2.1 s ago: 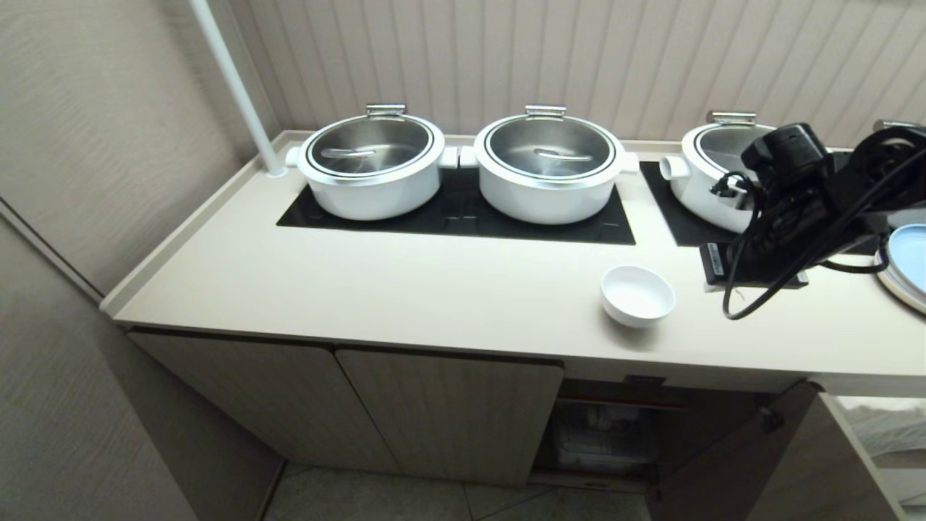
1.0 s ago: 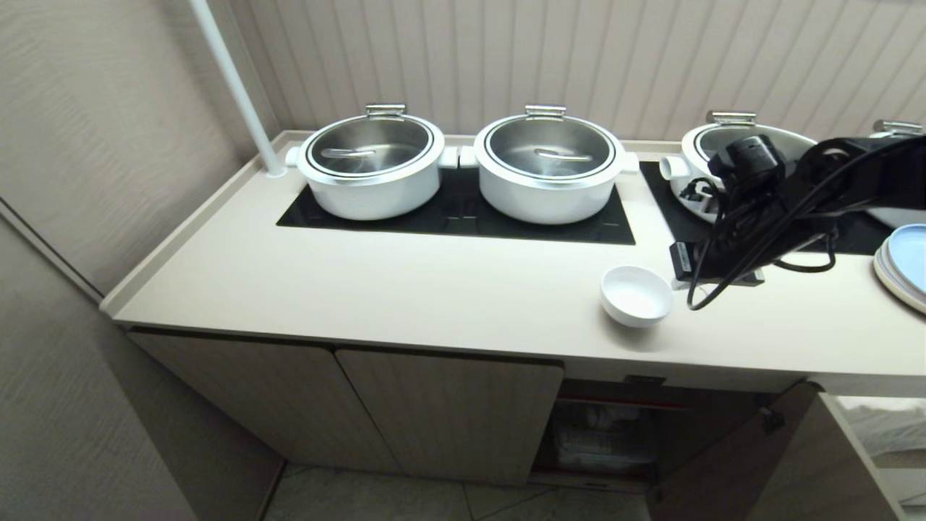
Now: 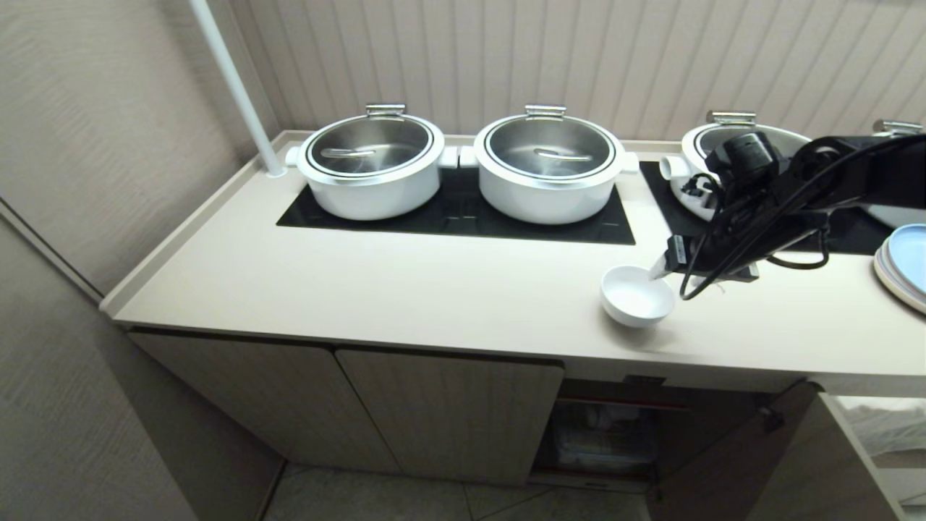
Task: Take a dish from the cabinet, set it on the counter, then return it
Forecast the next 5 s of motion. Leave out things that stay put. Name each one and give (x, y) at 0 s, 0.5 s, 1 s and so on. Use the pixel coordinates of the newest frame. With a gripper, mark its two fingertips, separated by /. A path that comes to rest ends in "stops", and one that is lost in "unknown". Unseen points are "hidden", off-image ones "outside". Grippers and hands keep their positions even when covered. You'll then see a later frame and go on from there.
robot's right gripper: (645, 274)/(687, 279) (640, 274)/(693, 280) (637, 282)/(694, 288) (634, 286)/(691, 293) (630, 288)/(686, 296) (628, 293)/(684, 300) (626, 294)/(680, 301) (624, 296)/(679, 302) (623, 298)/(677, 304) (621, 300)/(676, 306) (628, 301)/(665, 305)

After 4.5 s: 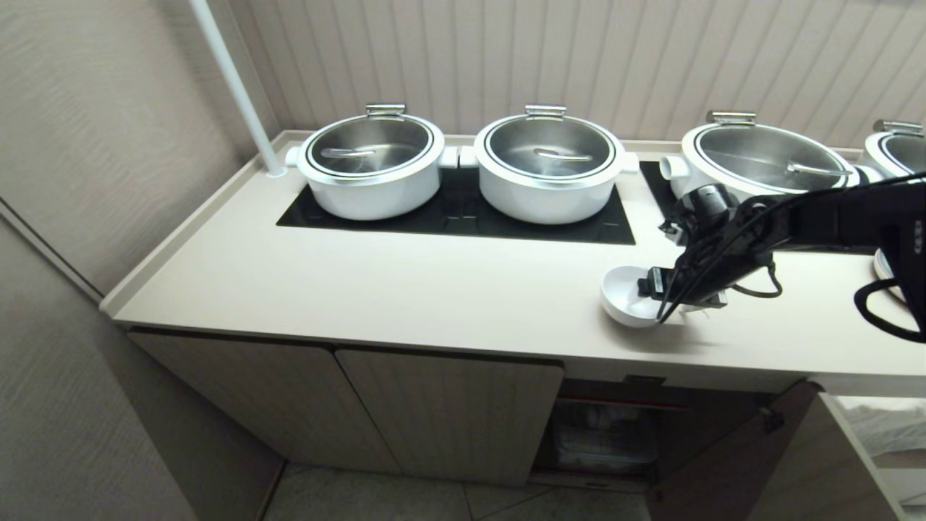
white bowl: (637, 297) (635, 295) (633, 294) (631, 292) (633, 293) (636, 293) (646, 295) (668, 314) (704, 343) (744, 382) (770, 437)
robot's right gripper: (622, 300)/(676, 305) (626, 300)/(666, 305) (643, 300)/(650, 301) (644, 300)/(651, 301) (646, 299)/(652, 300) (650, 297)/(656, 299) (659, 298)/(665, 301) (683, 323)/(689, 326) (718, 349)/(725, 352) (756, 387)/(765, 391) (778, 439)/(787, 443)

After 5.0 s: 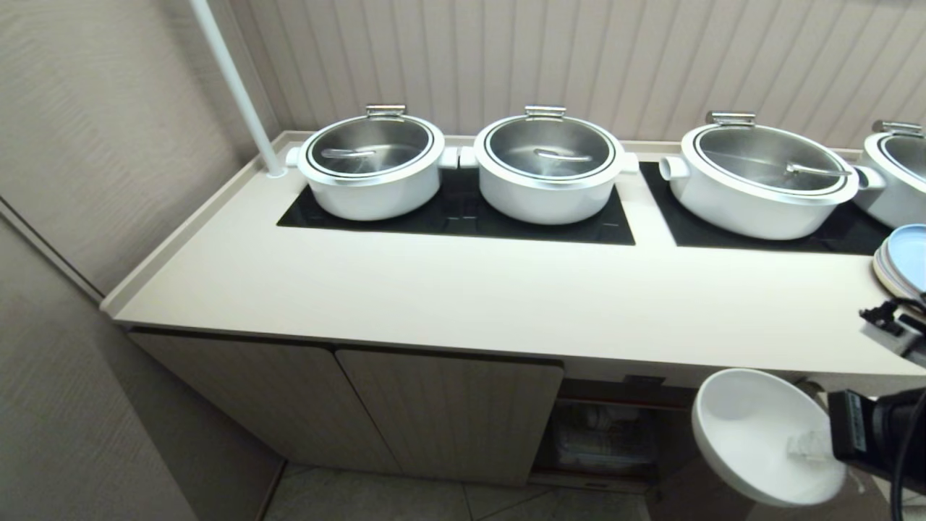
white bowl: (770, 437) (802, 485) (826, 520) (825, 520) (822, 520) (822, 520) (821, 520) (818, 520) stops
robot's right gripper: (778, 439)/(787, 443) outside outside outside outside outside outside outside stops

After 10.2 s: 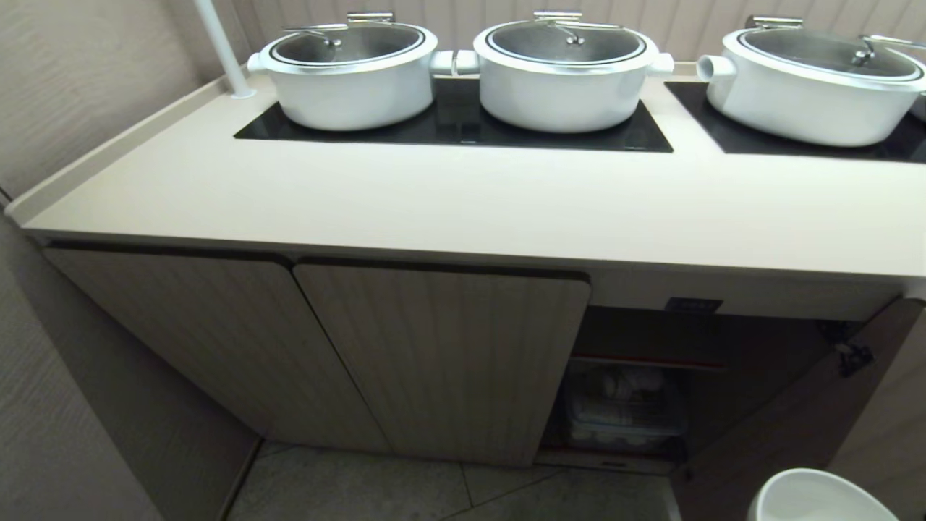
white bowl: (826, 520) (826, 520) (826, 520) (826, 520) (826, 520) (826, 520) (826, 520) (828, 516) (831, 510) (843, 494) (813, 458)
robot's right gripper: outside outside outside outside outside outside outside outside outside (860, 504)/(870, 507) (824, 468)/(834, 472)

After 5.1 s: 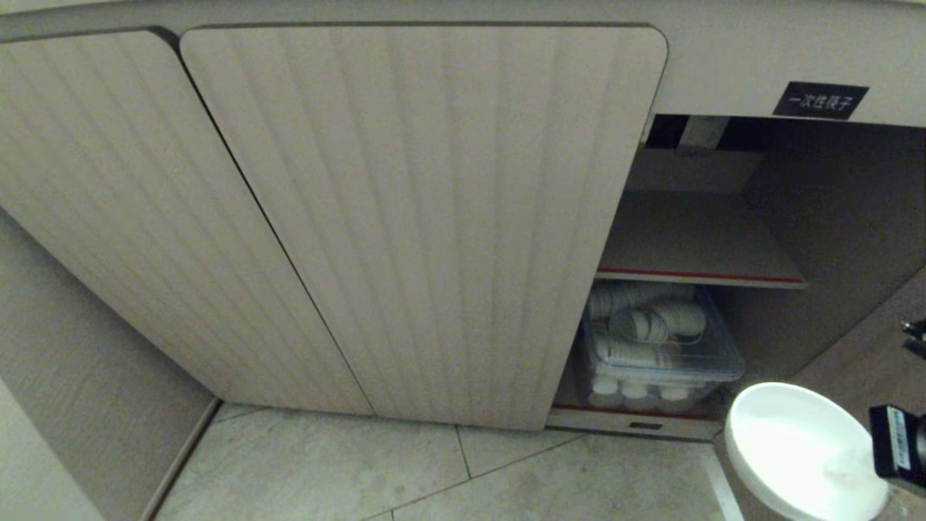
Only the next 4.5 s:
white bowl: (807, 453) (757, 393) (742, 377) (736, 355) (728, 328) (719, 300) (709, 284) (698, 274) (700, 263) (703, 260)
robot's right gripper: (817, 461)/(826, 465) (765, 402)/(774, 406) (751, 392)/(759, 397) (749, 370)/(757, 376) (745, 355)/(752, 361) (734, 318)/(741, 324) (722, 310)/(728, 316) (709, 294)/(715, 300) (712, 282)/(718, 288) (716, 279)/(721, 285)

